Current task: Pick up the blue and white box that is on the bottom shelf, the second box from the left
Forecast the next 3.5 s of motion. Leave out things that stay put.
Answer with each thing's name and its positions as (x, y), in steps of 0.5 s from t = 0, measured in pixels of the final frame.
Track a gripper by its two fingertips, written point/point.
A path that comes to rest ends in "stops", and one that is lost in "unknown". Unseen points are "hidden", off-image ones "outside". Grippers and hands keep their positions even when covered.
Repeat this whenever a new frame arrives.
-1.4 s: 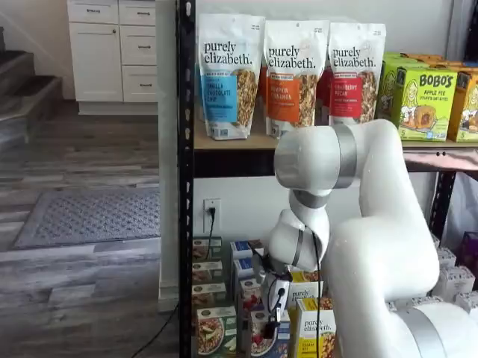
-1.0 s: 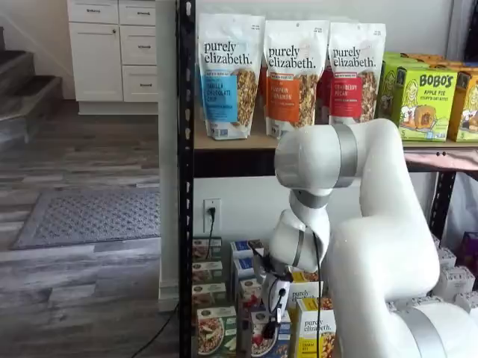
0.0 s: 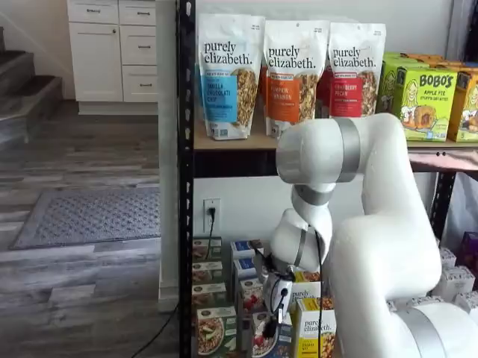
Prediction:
blue and white cereal box: (270, 345) (271, 346) (273, 347) (278, 347) (285, 346) (293, 342) (300, 327) (303, 309)
robot gripper: (268, 337)/(266, 330) (270, 338)/(267, 331) (272, 338)/(269, 332) (277, 337)/(274, 331) (284, 335)/(280, 329) (292, 328)/(287, 321) (299, 308)/(294, 302) (304, 285)/(299, 280)

